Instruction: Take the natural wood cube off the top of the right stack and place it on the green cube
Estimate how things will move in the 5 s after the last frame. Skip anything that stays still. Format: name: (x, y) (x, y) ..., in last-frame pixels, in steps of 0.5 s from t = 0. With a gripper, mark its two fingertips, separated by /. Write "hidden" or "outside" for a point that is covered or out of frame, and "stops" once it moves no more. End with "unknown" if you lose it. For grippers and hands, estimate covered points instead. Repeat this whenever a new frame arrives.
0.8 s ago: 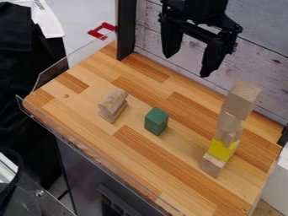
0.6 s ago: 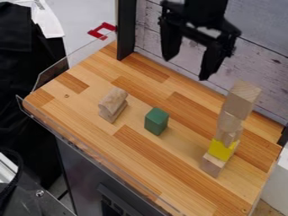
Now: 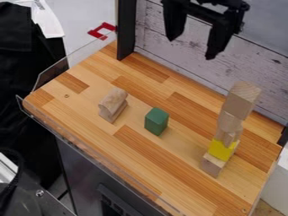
natural wood cube: (242, 100) (242, 100) (242, 100) (242, 100) (242, 100) (239, 98) (235, 95) (213, 94) (179, 94) (152, 94) (154, 98)
black robot gripper: (173, 38)/(211, 57) (200, 40)/(241, 64) (219, 56)/(261, 83) (229, 69)/(270, 97) (228, 80)/(268, 107) (224, 85)/(259, 108) (222, 86)/(252, 102) (202, 86)/(227, 100) (169, 86)/(193, 100) (144, 86)/(165, 100) (145, 89)/(166, 103)

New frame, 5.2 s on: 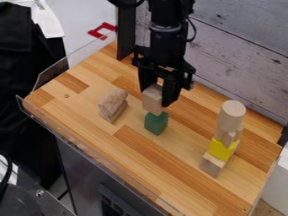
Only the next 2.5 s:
natural wood cube: (154, 99) (156, 104) (156, 109) stops
black robot gripper: (146, 91)/(167, 104) (148, 95)/(168, 109) (146, 99)/(169, 113) (146, 90)/(175, 104) (156, 51)/(187, 67) (174, 50)/(206, 69)

